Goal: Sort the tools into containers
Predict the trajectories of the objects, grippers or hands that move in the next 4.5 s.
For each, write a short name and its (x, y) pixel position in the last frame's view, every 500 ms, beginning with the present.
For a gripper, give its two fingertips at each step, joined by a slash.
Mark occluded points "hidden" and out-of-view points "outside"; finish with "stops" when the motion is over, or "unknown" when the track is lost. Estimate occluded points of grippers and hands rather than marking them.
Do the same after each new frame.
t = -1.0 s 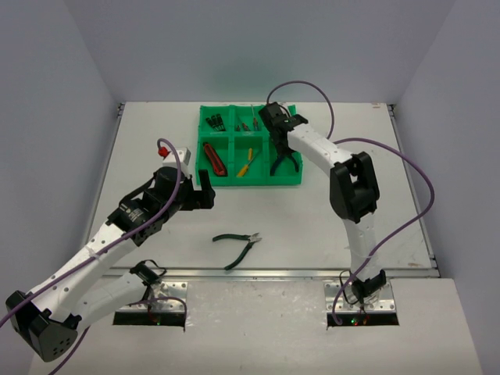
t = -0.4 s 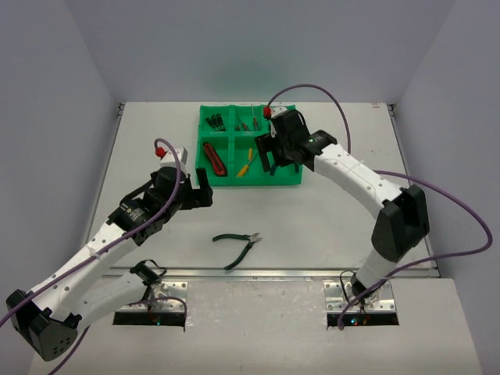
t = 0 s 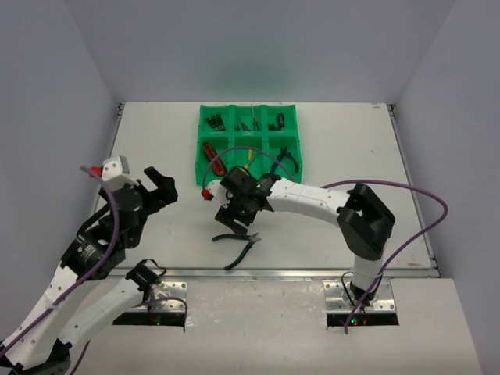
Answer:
dark green-handled cutting pliers: (239, 247) (238, 245) (242, 229) (289, 138) (292, 146) (287, 153) (285, 155) stops
robot's left gripper: (144, 189)/(174, 180) (146, 190)/(177, 183) (147, 189)/(177, 183) (151, 188)/(182, 183) (154, 188)/(184, 184) (155, 188)/(185, 184) (155, 188)/(185, 185) (157, 188)/(188, 184) (139, 180)/(171, 171) (135, 184)/(166, 175)
robot's right gripper: (236, 232)/(243, 216) (220, 235)/(221, 232) (225, 217)/(225, 215) (307, 120)/(308, 120) (314, 136)/(315, 137) (306, 145)/(307, 146) (294, 139)/(309, 148) (296, 139)/(323, 146) (331, 187)/(361, 186) (338, 199)/(369, 199)

